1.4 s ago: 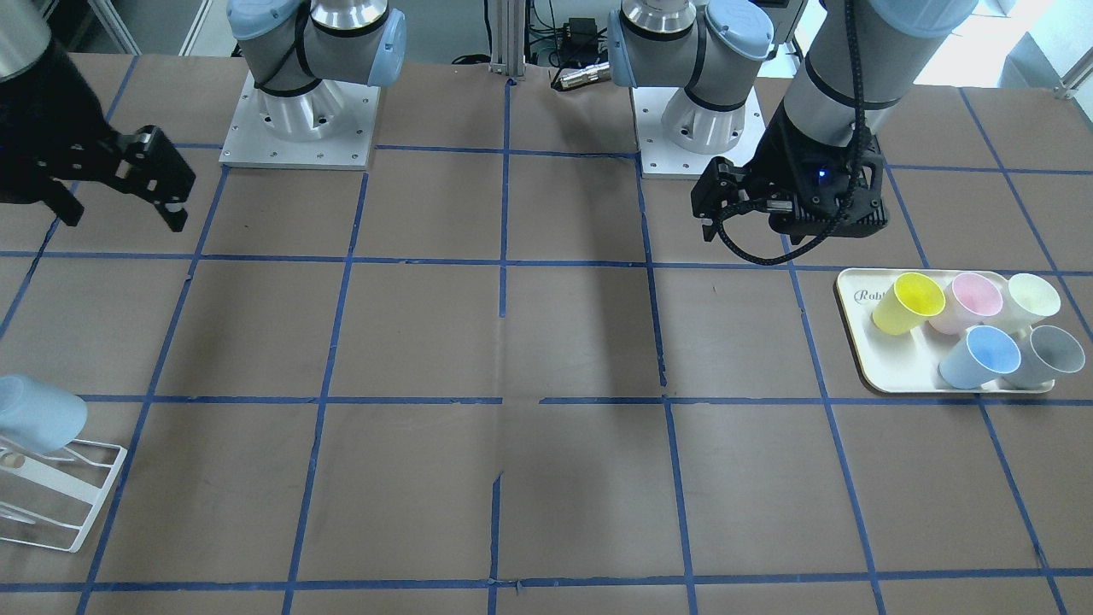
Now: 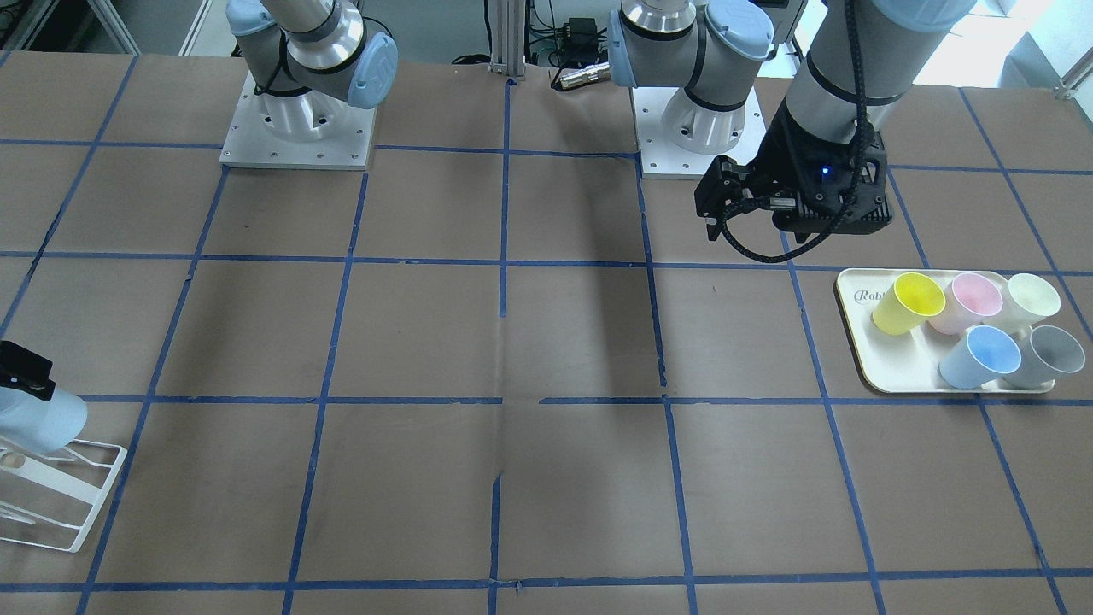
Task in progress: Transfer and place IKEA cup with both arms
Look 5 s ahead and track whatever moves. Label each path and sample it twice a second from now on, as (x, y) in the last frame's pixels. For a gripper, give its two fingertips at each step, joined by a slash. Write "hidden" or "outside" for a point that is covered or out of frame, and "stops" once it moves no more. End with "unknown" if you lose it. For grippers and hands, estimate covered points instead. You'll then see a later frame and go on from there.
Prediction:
light blue cup: (38, 417) (39, 419) (41, 421) (44, 424) (21, 405) (5, 377) (21, 322) (125, 281) (228, 242) (323, 202) (418, 162)
robot's left gripper: (793, 238)/(714, 235) (792, 236)/(713, 234) (788, 226)/(709, 223) (792, 230)/(712, 228) (792, 231)/(714, 229) (796, 231)/(717, 229) (776, 243)/(700, 238) (687, 243)/(620, 220) (619, 225)/(578, 186) (552, 188)/(534, 136) (499, 155)/(491, 90)
robot's right gripper: (48, 390)/outside (61, 394)/outside (64, 398)/outside (59, 400)/(3, 402) (38, 397)/outside outside (7, 287)/outside (131, 245)/(92, 275) (253, 202)/(230, 251) (351, 161)/(333, 222) (417, 117)/(397, 185)

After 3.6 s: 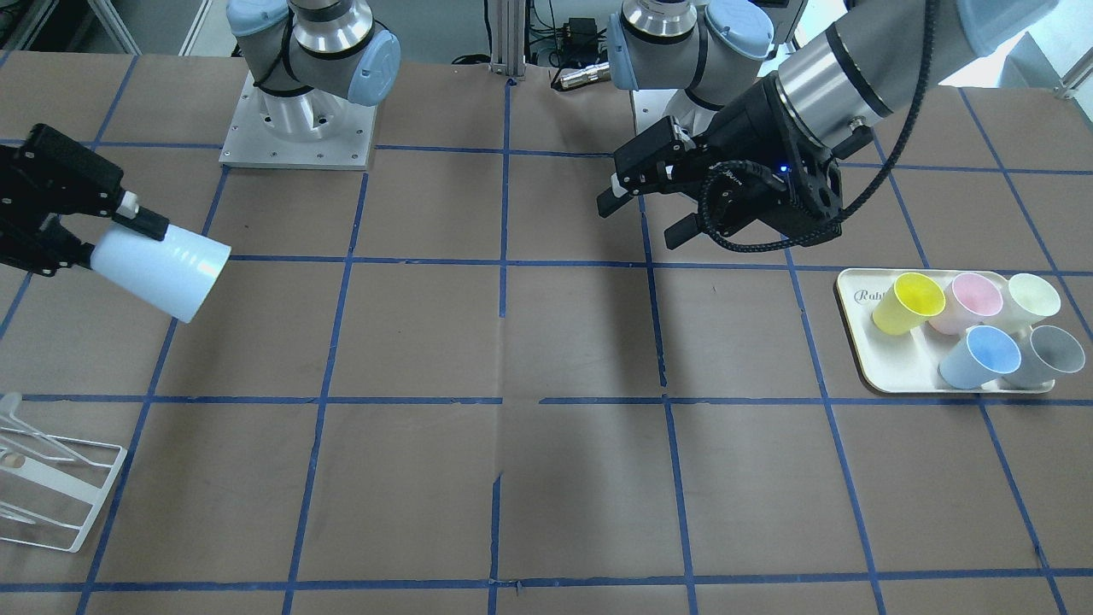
light blue cup: (161, 270) (256, 230) (351, 191) (428, 156) (435, 142) (442, 129) (439, 125) (439, 121) (439, 116) (449, 121) (483, 146)
robot's left gripper: (663, 241)/(602, 211) (599, 215)/(567, 174) (534, 177)/(520, 120) (491, 154)/(483, 88) (475, 145)/(472, 74) (446, 129)/(439, 55) (429, 115)/(422, 57) (421, 103)/(417, 75) stops
robot's right gripper: (168, 232)/(135, 268) (284, 190)/(263, 243) (375, 150)/(357, 213) (424, 106)/(404, 175) (435, 83)/(413, 156) (436, 77)/(413, 151) (433, 72)/(411, 148) (431, 59)/(408, 137) (431, 57)/(408, 135) (430, 41)/(403, 132) (420, 26)/(385, 134)

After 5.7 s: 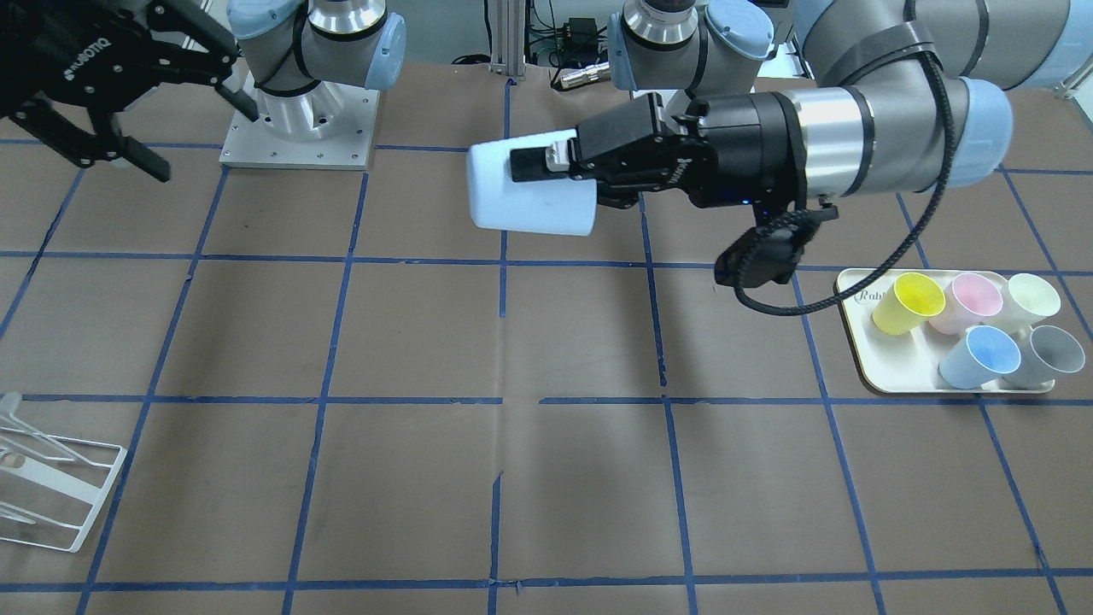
light blue cup: (533, 184) (667, 251) (801, 317) (866, 342) (910, 353) (940, 363) (930, 362) (922, 359) stops
robot's left gripper: (511, 173)/(510, 167) (679, 303)/(679, 303) (766, 335)/(765, 335) (886, 329)/(883, 329) (922, 354)/(920, 353) (913, 359)/(912, 359) (905, 359)/(903, 359) (921, 356)/(886, 352) (959, 344)/(897, 334) (953, 331)/(878, 320) (845, 289)/(763, 280)
robot's right gripper: (254, 117)/(176, 171) (194, 202)/(101, 208) (282, 242)/(195, 234) (301, 248)/(215, 240) stops

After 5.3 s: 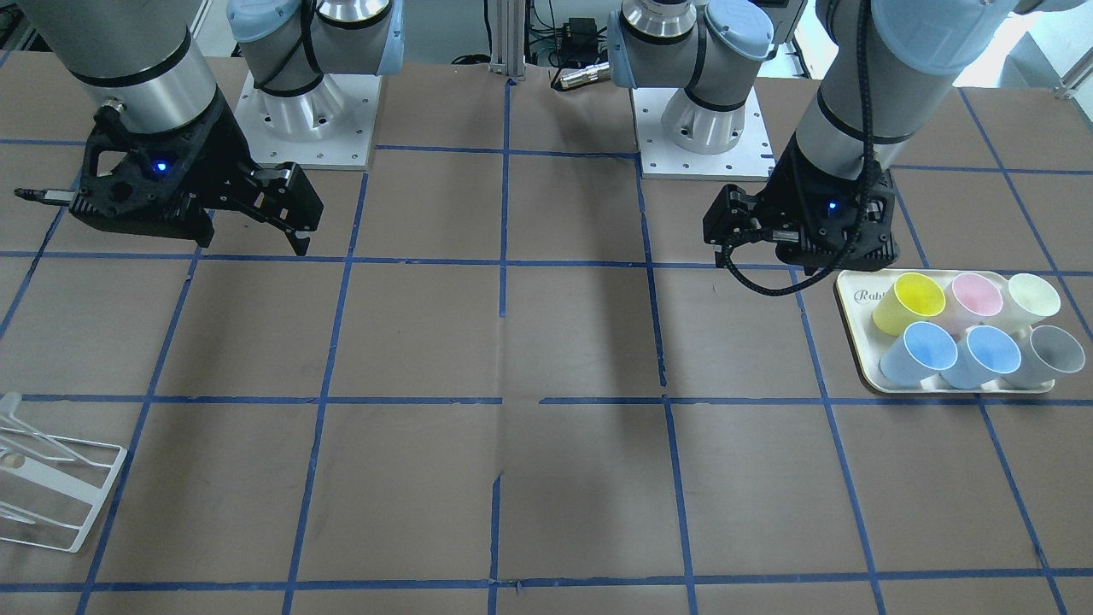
robot's left gripper: (803, 270)/(723, 264) (791, 244)/(711, 237) (790, 234)/(710, 227) stops

